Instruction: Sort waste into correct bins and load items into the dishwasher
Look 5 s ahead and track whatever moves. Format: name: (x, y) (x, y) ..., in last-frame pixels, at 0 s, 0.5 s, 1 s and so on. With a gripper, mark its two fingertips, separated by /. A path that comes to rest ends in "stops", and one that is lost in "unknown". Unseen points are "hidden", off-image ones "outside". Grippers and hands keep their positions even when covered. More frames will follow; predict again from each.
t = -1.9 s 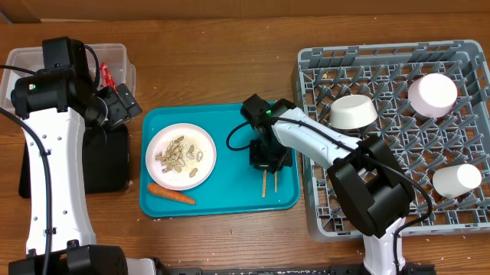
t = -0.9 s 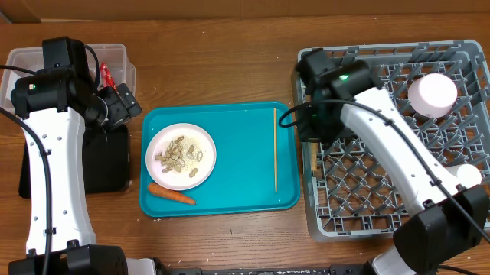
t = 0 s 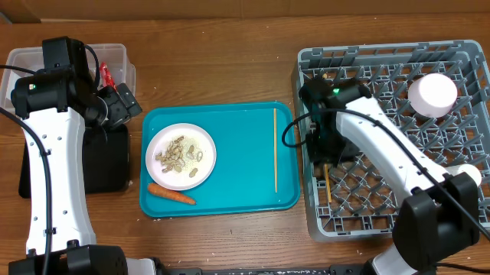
wooden chopstick: (276, 150) (276, 150) (276, 150) (276, 150) (284, 147) (309, 127) (321, 150) (324, 155) stops
robot's left gripper: (97, 134)/(134, 110) (97, 134)/(134, 111) (98, 134)/(135, 110) (98, 134)/(135, 110) (98, 134)/(135, 110) (98, 134)/(135, 111) (98, 135)/(136, 112) (107, 134)/(145, 113) (177, 128)/(218, 122) (209, 153)/(247, 153) (212, 158)/(247, 158)
robot's right gripper: (321, 163)/(336, 161) (285, 110)/(304, 109) (265, 137)/(283, 136) (272, 147)/(280, 146) (280, 150)/(280, 150) (324, 114)/(324, 114) (324, 141)/(331, 140) (336, 119)/(348, 120) (428, 122)/(451, 138) (423, 121)/(444, 137) (423, 120)/(445, 135)

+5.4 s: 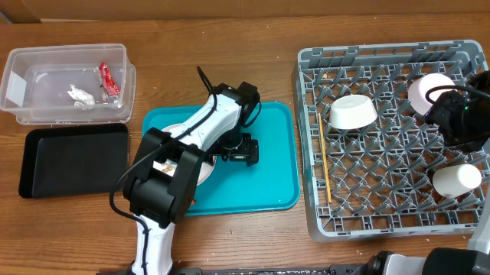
pale pink plate: (181, 157) (184, 159) (182, 156) (172, 146) (154, 137) (108, 140) (94, 139) (93, 135) (92, 134) (91, 135) (102, 135)
rice and peanut shells: (180, 156) (183, 158) (185, 159) hidden hidden (106, 143) (89, 154) (93, 161) stops
orange carrot: (171, 194) (170, 195) (169, 198) (168, 201) stops
robot's left gripper: (213, 164)/(247, 165) (219, 168)/(229, 169) (213, 165)/(213, 165) (209, 151)/(209, 151) (191, 140)/(191, 140) (142, 127)/(142, 127) (116, 122)/(116, 122) (100, 118)/(100, 117) (82, 115)/(82, 115) (79, 111)/(79, 111) (102, 117)/(102, 117)

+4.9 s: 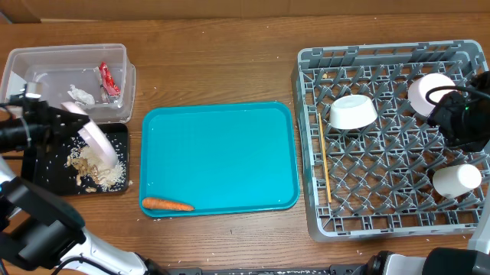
pale pink plate: (91, 135) (147, 133) (204, 132) (219, 137) (221, 140) (221, 140) (220, 141) (222, 141) (275, 117) (361, 76) (448, 34)
robot's left gripper: (91, 118)/(91, 118) (180, 110)/(180, 110) (240, 125)/(240, 125) (232, 139)/(259, 142) (159, 123)/(199, 115) (85, 134)/(123, 107) stops
robot's right gripper: (426, 122)/(446, 135) (426, 122)/(446, 135) (426, 122)/(446, 135) (425, 121)/(448, 137) (411, 109)/(445, 132) (304, 90)/(339, 93) (236, 122)/(266, 121) (247, 143)/(262, 142) (258, 146)/(258, 146) (323, 70)/(324, 70) (455, 53)/(455, 53)

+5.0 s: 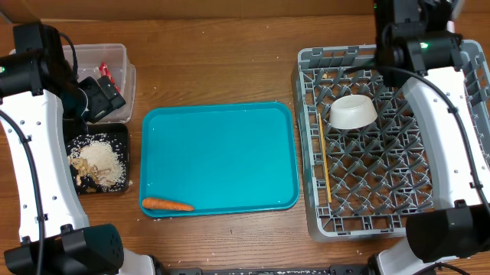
pale pink plate: (448, 34) (434, 65) (401, 88) (404, 90) (407, 92) stops
orange carrot: (167, 204) (167, 204) (167, 204) (167, 204) (167, 204) (167, 204) (167, 204) (167, 204) (167, 204) (167, 204) (168, 189)
robot's left gripper: (82, 133)/(119, 106) (81, 130)/(119, 103) (81, 130)/(119, 103) (81, 130)/(119, 103) (82, 135)/(120, 108) (137, 144)/(177, 124) (160, 210)/(203, 192) (158, 216)/(188, 185) (161, 207)/(186, 176) (166, 210)/(191, 183) (168, 198)/(187, 178)
robot's right gripper: (455, 53)/(455, 53) (445, 90)/(445, 90) (392, 97)/(414, 97) (383, 93)/(417, 101) (335, 102)/(376, 107) (348, 121)/(391, 128) (375, 123)/(417, 137) stops

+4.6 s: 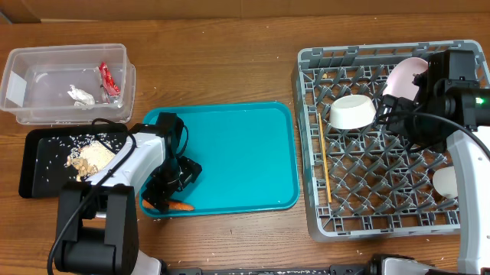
orange carrot: (167, 204) (168, 186) (170, 181) (166, 175) (120, 162) (79, 153) (82, 157) (83, 158) hidden hidden (83, 157)
robot's left gripper: (167, 209)/(191, 183) (169, 193)/(183, 178) (172, 187)/(177, 182) (169, 190)/(173, 186) (123, 166)/(126, 162) (79, 158)/(81, 153) (86, 171)/(96, 154) (73, 153)/(95, 129) (132, 151)/(167, 139) (127, 158)/(165, 145) (114, 184)/(156, 167)
robot's right gripper: (375, 122)/(416, 136) (375, 122)/(416, 136) (376, 122)/(417, 137) (376, 123)/(417, 138) (378, 124)/(420, 139) (378, 123)/(420, 138) (379, 123)/(421, 138) (373, 115)/(414, 128) (312, 112)/(348, 105) (337, 121)/(376, 120) (364, 148)/(408, 150)

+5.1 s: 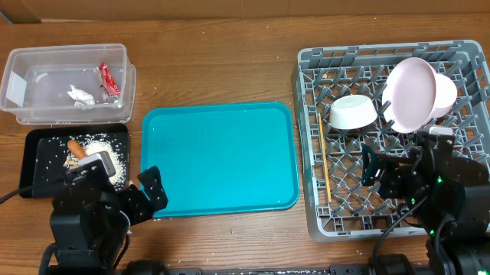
robot's left gripper: (114, 186)/(156, 169) (116, 192)/(157, 174) (116, 192)/(157, 174) (116, 193)/(157, 175) (116, 193)/(157, 175) (116, 193)/(157, 175) (116, 193)/(157, 175) (113, 193)/(154, 175) (114, 175)/(150, 161) (117, 165)/(157, 157) (118, 167)/(158, 158)
robot's right gripper: (364, 149)/(409, 151) (364, 150)/(409, 153) (368, 162)/(413, 164) (362, 162)/(404, 160) (354, 153)/(395, 149) (350, 156)/(391, 152) stops

